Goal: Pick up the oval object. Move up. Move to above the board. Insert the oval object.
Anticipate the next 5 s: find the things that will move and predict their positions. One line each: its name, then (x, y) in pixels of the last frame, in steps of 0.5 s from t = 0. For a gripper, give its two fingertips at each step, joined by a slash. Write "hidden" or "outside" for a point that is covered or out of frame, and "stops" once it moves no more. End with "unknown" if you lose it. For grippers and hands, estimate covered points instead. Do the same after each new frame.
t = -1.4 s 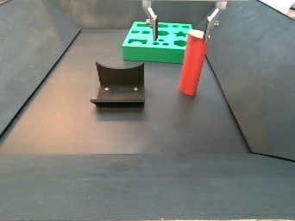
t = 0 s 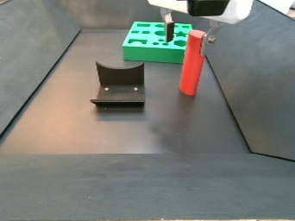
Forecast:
red oval peg: (194, 63) (194, 63) (194, 63) (194, 63) (193, 62) (192, 61) (194, 63) (197, 53) (195, 37) (188, 15) (183, 4)
gripper: (170, 42)/(201, 54) (175, 43)/(202, 55) (182, 41)/(207, 54) (182, 40)/(204, 52) (185, 43)/(207, 56) (190, 46)/(200, 52) (193, 48)/(203, 54) (195, 41)/(206, 47) (194, 19)/(205, 23) outside outside

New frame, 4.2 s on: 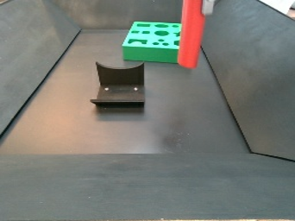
red oval peg: (192, 29) (186, 6) (181, 3) (177, 0) hidden hidden hidden hidden hidden hidden (164, 0)
gripper: (190, 8)/(202, 12) outside outside outside outside outside outside outside outside outside outside

